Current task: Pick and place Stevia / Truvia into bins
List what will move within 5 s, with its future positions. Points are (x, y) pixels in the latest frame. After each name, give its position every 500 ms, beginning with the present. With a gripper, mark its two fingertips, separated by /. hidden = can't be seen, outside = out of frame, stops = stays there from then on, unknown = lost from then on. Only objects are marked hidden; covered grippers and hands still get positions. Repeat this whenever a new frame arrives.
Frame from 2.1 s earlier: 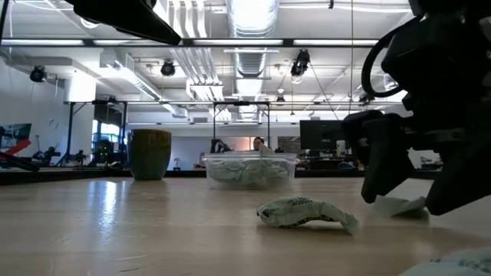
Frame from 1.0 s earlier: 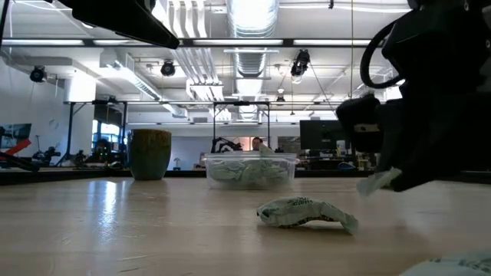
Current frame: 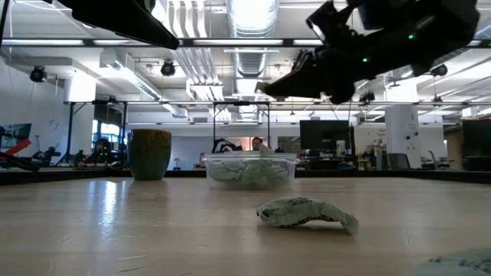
pale green sweetener packet: (267, 88) (265, 101) (264, 114) (262, 131) (261, 149) (259, 164) (259, 164) (259, 164) (259, 164) (259, 164) hidden
pale green sweetener packet: (307, 213) (307, 213) (307, 213) (307, 213) (307, 213) (307, 213) (307, 213) (307, 213) (310, 214) (312, 214) (316, 202)
robot's left gripper: (175, 44)/(168, 41) (173, 49)/(166, 46) (173, 50)/(166, 48) (173, 50)/(165, 48) (179, 59)/(172, 57) (195, 42)/(172, 30) (248, 105)/(230, 106) (289, 163)/(277, 166) (283, 192)/(272, 199) (270, 208)/(258, 216) (272, 204)/(269, 206)
robot's right gripper: (266, 92)/(266, 92) (257, 116)/(257, 116) (257, 121)/(257, 121) (261, 129)/(261, 128) (271, 116)/(269, 115) (323, 88)/(312, 95) (374, 97)/(357, 106) (385, 104)/(369, 112) (387, 106)/(371, 114) stops

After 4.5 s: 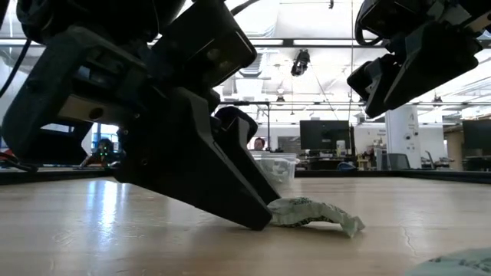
pale green sweetener packet: (312, 214) (316, 202) (319, 190) (322, 162) (278, 105) (252, 130) (239, 140) (236, 163) stops
robot's left gripper: (270, 208)/(258, 216) (272, 204)/(269, 206) (276, 200)/(276, 200) (285, 161)/(284, 162) (255, 106)/(255, 106) (237, 125)/(237, 125) (227, 133)/(227, 133) (220, 133)/(221, 139) (213, 93)/(211, 97) (185, 72)/(174, 75) (181, 66)/(169, 69)
robot's right gripper: (386, 108)/(371, 115) (386, 108)/(372, 114) (386, 109)/(373, 114) (387, 113)/(375, 118) (386, 113)/(375, 117) (385, 111)/(374, 116) (385, 112)/(375, 116) (384, 112)/(374, 116) (384, 93)/(366, 101) (454, 43)/(415, 63) outside

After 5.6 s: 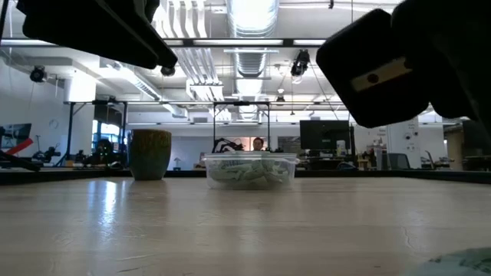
pale green sweetener packet: (462, 266) (462, 266) (463, 266) (460, 250) (353, 142) (276, 102) (271, 116) (266, 131) (263, 147) (263, 163) (263, 163)
robot's left gripper: (172, 62)/(158, 62) (171, 61)/(157, 60) (170, 62)/(156, 61) (170, 62)/(156, 61) (169, 68)/(155, 69) (169, 68)/(155, 70) (169, 68)/(155, 70) (169, 68)/(155, 70) (169, 68)/(155, 70) (183, 52)/(172, 53) (199, 12)/(196, 13)
robot's right gripper: outside outside/(476, 215) outside outside (367, 126)/(367, 126) (271, 95)/(271, 95) (265, 130)/(265, 130) (270, 141)/(270, 141) (266, 139)/(266, 137) (261, 116)/(261, 114) (268, 57)/(267, 58)

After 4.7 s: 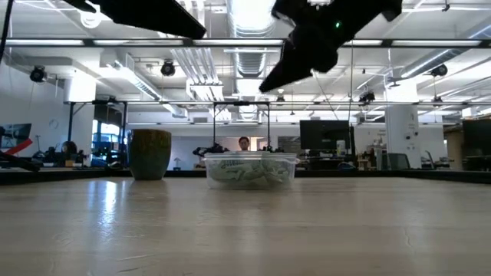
robot's left gripper: (200, 32)/(199, 34) outside outside (136, 5)/(127, 1) outside outside (109, 5)/outside (112, 35)/(104, 31) stops
robot's right gripper: (262, 92)/(262, 90) (276, 46)/(274, 47) (296, 5)/(293, 8) outside outside outside outside outside/(384, 1) (407, 0)/(401, 5) (410, 6)/(403, 11) (396, 34)/(390, 37)

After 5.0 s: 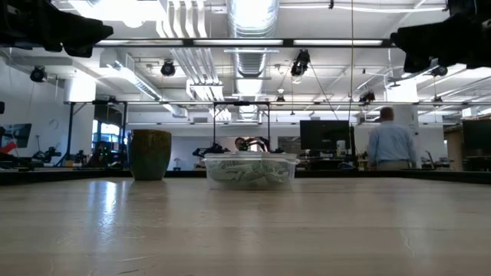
robot's left gripper: (112, 35)/(104, 32) (112, 39)/(103, 36) (113, 57)/(105, 55) (120, 59)/(111, 57) (113, 59)/(101, 56) (114, 73)/(102, 70) (115, 80)/(104, 77) (116, 84)/(104, 81) stops
robot's right gripper: (396, 34)/(390, 37) (391, 46)/(386, 50) (393, 53)/(387, 56) (392, 53)/(388, 55) (393, 55)/(387, 58) (392, 65)/(387, 68) (392, 65)/(387, 68) (392, 65)/(387, 68) (388, 68)/(384, 71) (377, 76)/(376, 78) (381, 74)/(378, 76)

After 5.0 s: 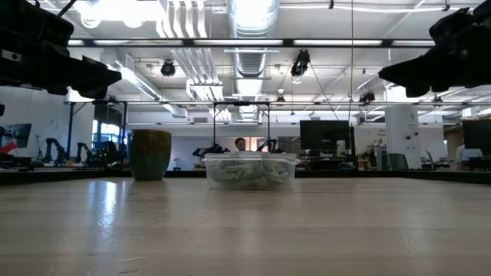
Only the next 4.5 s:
robot's right gripper: (381, 74)/(378, 76) (392, 69)/(387, 72) (391, 80)/(387, 82) (449, 24)/(437, 29) (445, 24)/(434, 28) (405, 55)/(399, 58) (400, 60)/(395, 62) stops

